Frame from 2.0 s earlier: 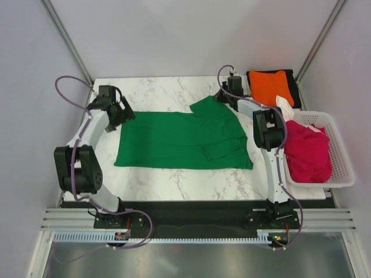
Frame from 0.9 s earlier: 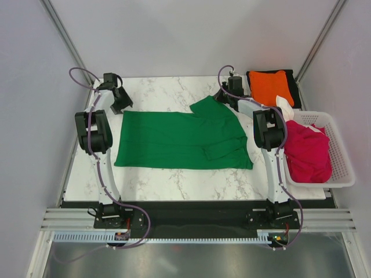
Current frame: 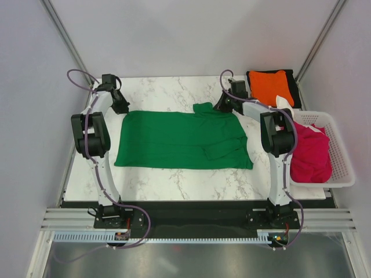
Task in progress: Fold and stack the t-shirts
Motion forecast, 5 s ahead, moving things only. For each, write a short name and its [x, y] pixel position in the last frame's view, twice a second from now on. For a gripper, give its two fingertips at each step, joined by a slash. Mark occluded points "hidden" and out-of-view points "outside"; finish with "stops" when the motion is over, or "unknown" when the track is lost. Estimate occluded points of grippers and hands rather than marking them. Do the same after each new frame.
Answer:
green t-shirt: [185, 139] [185, 141] [184, 148] [184, 149] [184, 149] [179, 148] [168, 139] [166, 132] stops
robot's left gripper: [128, 112]/[128, 112] [126, 122]/[126, 122] [118, 127]/[118, 127] [116, 133]/[116, 132] [105, 141]/[120, 132] [133, 142]/[148, 137] [144, 156]/[158, 151] [187, 166]/[201, 159] [163, 130]/[181, 126] [125, 154]/[145, 148] [119, 158]/[139, 152]
robot's right gripper: [214, 109]/[214, 109] [220, 118]/[220, 118] [227, 133]/[227, 133] [234, 147]/[234, 147] [232, 150]/[245, 154] [211, 147]/[223, 153] [190, 106]/[199, 114] [184, 86]/[187, 96] [185, 78]/[193, 87] [172, 154]/[185, 156] [162, 184]/[170, 184]

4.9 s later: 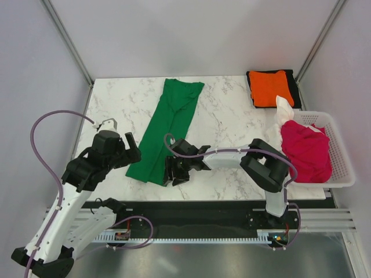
green t-shirt: [166, 132] [171, 133] [182, 142] [185, 144] [185, 144] [185, 143] [183, 137] [183, 127] stops
robot's left gripper: [120, 158]/[139, 152] [122, 161]/[140, 156] [144, 184]/[158, 178] [162, 197]/[172, 193] [165, 200]/[173, 197] [171, 195]/[171, 195] [177, 175]/[177, 175] [168, 152]/[168, 152] [165, 138]/[165, 138] [163, 136]/[163, 136] [159, 120]/[168, 116]
robot's right gripper: [164, 184]/[173, 184] [173, 185]/[173, 185] [208, 193]/[208, 193] [210, 194]/[210, 194] [210, 193]/[210, 193] [209, 193]/[209, 193] [200, 178]/[200, 178] [200, 144]/[200, 144] [201, 135]/[201, 135] [202, 132]/[202, 132] [194, 111]/[205, 112]

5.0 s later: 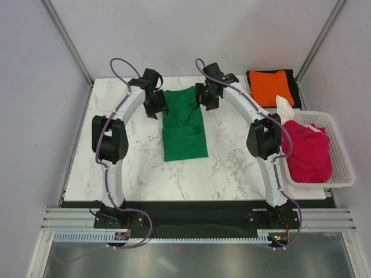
green t-shirt: [183, 124] [183, 124] [183, 124] [183, 121] [183, 121] [183, 121] [183, 121] [183, 121] [183, 121] [183, 121] [186, 135]
robot's left gripper: [157, 118]/[167, 115] [153, 145]/[162, 142] [149, 158]/[159, 155] [152, 159]/[162, 156] [162, 162]/[171, 158] [164, 162]/[171, 158] [165, 161]/[172, 158] [165, 161]/[171, 158] [167, 157]/[172, 155] [171, 156]/[171, 156] [172, 168]/[172, 168]
robot's right gripper: [194, 109]/[206, 110] [189, 138]/[199, 139] [187, 130]/[195, 130] [200, 112]/[211, 113] [205, 149]/[214, 150] [203, 149]/[211, 151] [206, 150]/[214, 150] [207, 150]/[210, 151] [208, 150]/[210, 151] [208, 151]/[208, 151] [216, 160]/[216, 160]

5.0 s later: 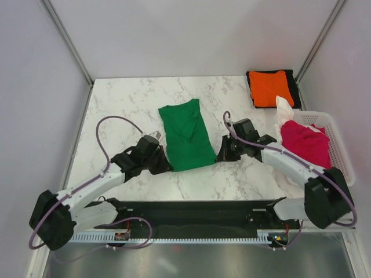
green t-shirt: [187, 136] [188, 144] [190, 144] [188, 139] [188, 140] [188, 140] [190, 144] [190, 145] [190, 145] [194, 141] [202, 135]
robot's left gripper: [172, 168]/[172, 168] [167, 162]/[167, 162] [164, 144]/[164, 144] [162, 128]/[163, 127] [151, 127]/[159, 121] [181, 148]/[190, 145] [178, 158]/[186, 158] [162, 141]/[172, 142] [136, 157]/[147, 157] [134, 156]/[145, 157] [132, 160]/[146, 160]
robot's right gripper: [216, 161]/[216, 161] [219, 156]/[219, 156] [217, 134]/[217, 134] [205, 113]/[211, 113] [205, 122]/[217, 123] [195, 138]/[202, 140] [200, 158]/[208, 160] [197, 139]/[211, 140] [205, 131]/[217, 133] [204, 133]/[204, 133] [211, 121]/[211, 121]

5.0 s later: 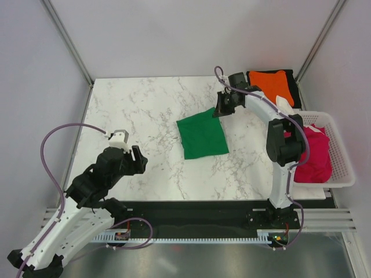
green t-shirt: [203, 135] [232, 112] [253, 91] [262, 82] [265, 79] [268, 83] [272, 81] [270, 84] [274, 85] stops
robot's right gripper: [215, 116]/[215, 116] [246, 91]/[246, 91] [262, 69]/[262, 69] [269, 63]/[269, 63] [277, 60]/[277, 60] [276, 64]/[276, 64] [284, 61]/[284, 61] [285, 67]/[285, 67] [291, 70]/[294, 71] [294, 58]/[311, 66] [287, 47]/[308, 58]

